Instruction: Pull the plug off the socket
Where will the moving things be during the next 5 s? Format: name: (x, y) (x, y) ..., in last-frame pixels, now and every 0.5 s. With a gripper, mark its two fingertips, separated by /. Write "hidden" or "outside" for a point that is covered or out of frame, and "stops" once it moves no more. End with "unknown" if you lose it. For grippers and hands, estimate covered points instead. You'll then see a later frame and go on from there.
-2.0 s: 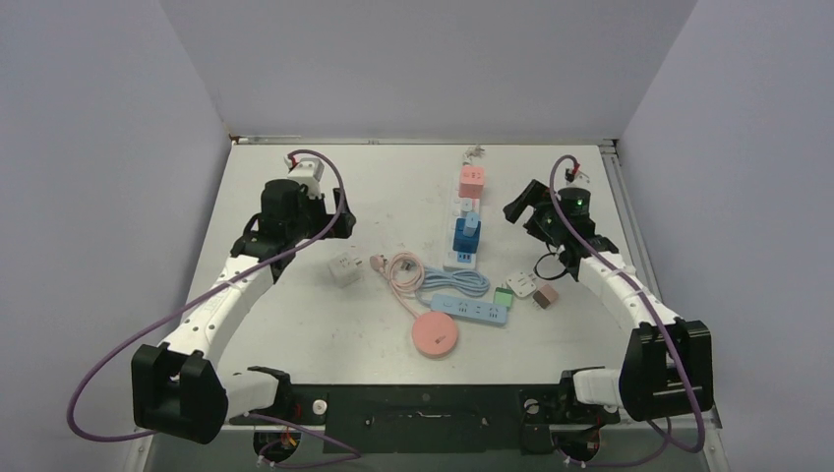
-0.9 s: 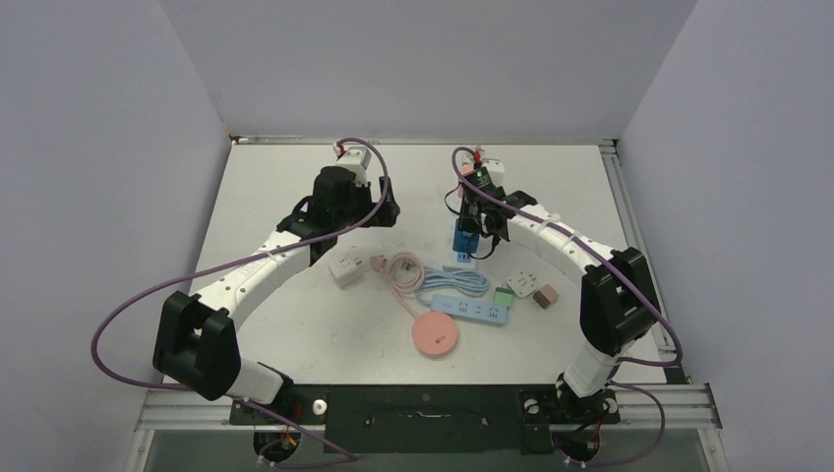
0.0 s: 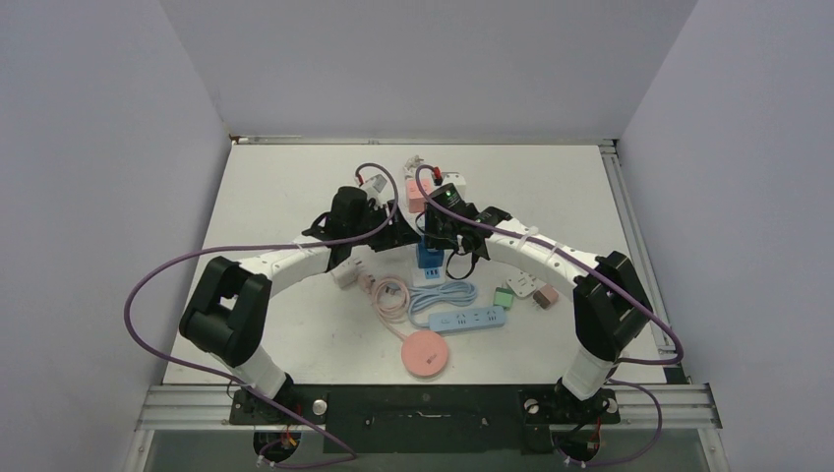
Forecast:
white power strip with coloured sockets: (424, 235) (426, 234) (429, 233) (431, 232) (439, 230) (447, 228) (449, 228) (451, 228) (446, 228) stops
pink cube adapter: (420, 194) (423, 193) (426, 193) (429, 192) (436, 190) (444, 188) stops
dark blue cube adapter: (430, 252) (432, 250) (434, 249) (436, 248) (445, 246) (453, 244) (455, 243) (456, 243) (450, 243) (448, 244) (447, 249)
robot's left gripper: (407, 241)/(420, 238) (409, 246)/(419, 243) (418, 242)/(423, 241) (424, 239)/(427, 239) (429, 237)/(432, 237) (440, 236)/(442, 236) (442, 235)/(445, 235) (423, 255)/(446, 261) (404, 234)/(431, 237) (397, 233)/(425, 233) (397, 241)/(424, 239)
robot's right gripper: (427, 240)/(439, 239) (426, 239)/(438, 239) (426, 239)/(438, 238) (431, 236)/(443, 235) (437, 233)/(449, 232) (449, 232)/(461, 233) (463, 207)/(476, 208) (494, 248)/(516, 253) (459, 241)/(497, 241) (430, 242)/(467, 239) (435, 248)/(459, 248)

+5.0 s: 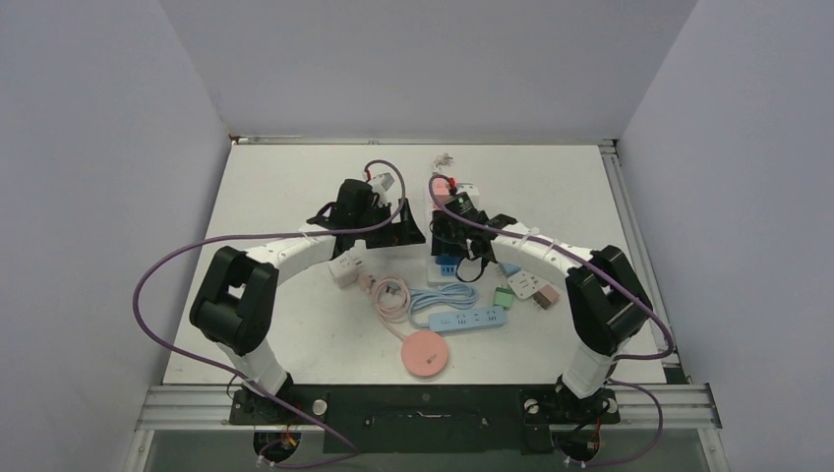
dark blue cube adapter: (447, 249) (447, 252) (444, 253) (451, 255) (468, 249) (492, 241) (470, 257) stops
small white plug: hidden (442, 220) (435, 223) (442, 226) (446, 227) (445, 228) (443, 228) (443, 228) (443, 228) hidden (494, 249)
robot's left gripper: (397, 242)/(424, 239) (408, 247)/(428, 237) (420, 255)/(425, 251) stops
robot's right gripper: (435, 249)/(459, 249) (437, 248)/(459, 251) (433, 248)/(454, 250) (438, 251)/(460, 255) (462, 233)/(485, 239) (487, 240)/(511, 250) (445, 230)/(477, 235) (435, 234)/(451, 236) (436, 233)/(446, 234) (461, 201)/(472, 204) (479, 236)/(506, 245)

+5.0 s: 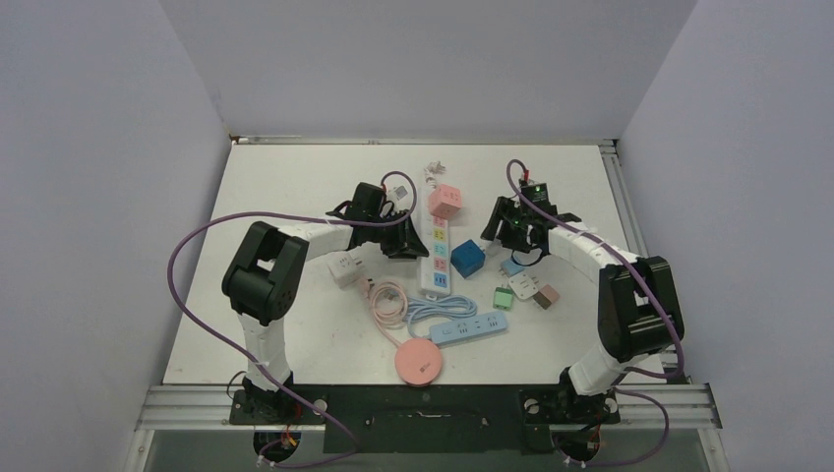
white power strip with coloured sockets: (435, 244) (435, 245) (435, 245) (437, 245) (441, 251) (446, 258) (447, 262) (448, 264) (442, 268) (432, 272) (428, 272)
pink cube adapter: (444, 201) (445, 204) (446, 205) (451, 206) (460, 213) (469, 220) (466, 224) (471, 227) (460, 228) (447, 224) (441, 222)
round pink socket: (418, 361) (418, 363) (418, 365) (418, 365) (417, 372) (416, 379) (416, 381) (415, 384) stops
coiled pink cord: (386, 305) (386, 306) (385, 307) (384, 308) (384, 313) (383, 319) (383, 321) (383, 324) stops
light blue power strip: (469, 329) (469, 329) (469, 329) (469, 330) (469, 336) (468, 342) (468, 344) (468, 348) (468, 352) stops
bundled light blue cord: (440, 309) (440, 310) (440, 310) (439, 311) (439, 317) (439, 324) (439, 326) (439, 329) (439, 334) stops
robot's left gripper: (420, 257)/(427, 255) (420, 258)/(427, 256) (420, 258)/(427, 256) (419, 254)/(426, 253) (421, 259)/(428, 258) (422, 267)/(428, 266) (424, 263)/(430, 263) (423, 271)/(430, 270) (424, 270)/(430, 270) (415, 240)/(431, 240) (422, 238)/(428, 238)
robot's right gripper: (483, 237)/(503, 244) (454, 212)/(483, 220) (428, 198)/(456, 206) (444, 199)/(461, 206) (451, 207)/(471, 216) (459, 213)/(479, 223) (459, 212)/(479, 222) (462, 217)/(483, 227) (455, 217)/(477, 226) (429, 213)/(450, 217) (431, 217)/(452, 218)

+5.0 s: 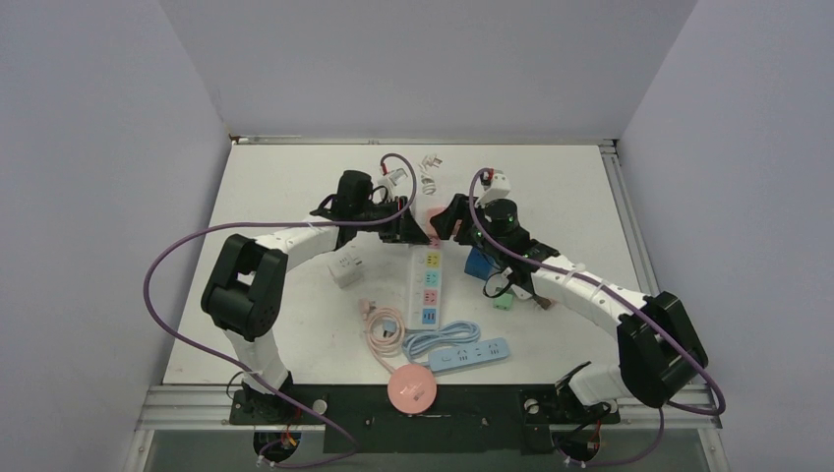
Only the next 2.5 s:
white power strip with coloured sockets: (427, 272) (424, 270) (416, 265) (405, 269) stops
pink cube adapter: (440, 222) (453, 212) (469, 200) (457, 242) stops
robot's left gripper: (423, 240)/(428, 240) (421, 242)/(426, 242) (407, 241)/(414, 239) (378, 244)/(408, 242) (344, 207)/(379, 206) (308, 198)/(354, 200)
robot's right gripper: (432, 221)/(454, 222) (440, 210)/(461, 213) (470, 197)/(492, 203) (443, 238)/(471, 240) (471, 212)/(505, 215) (532, 199)/(573, 207)

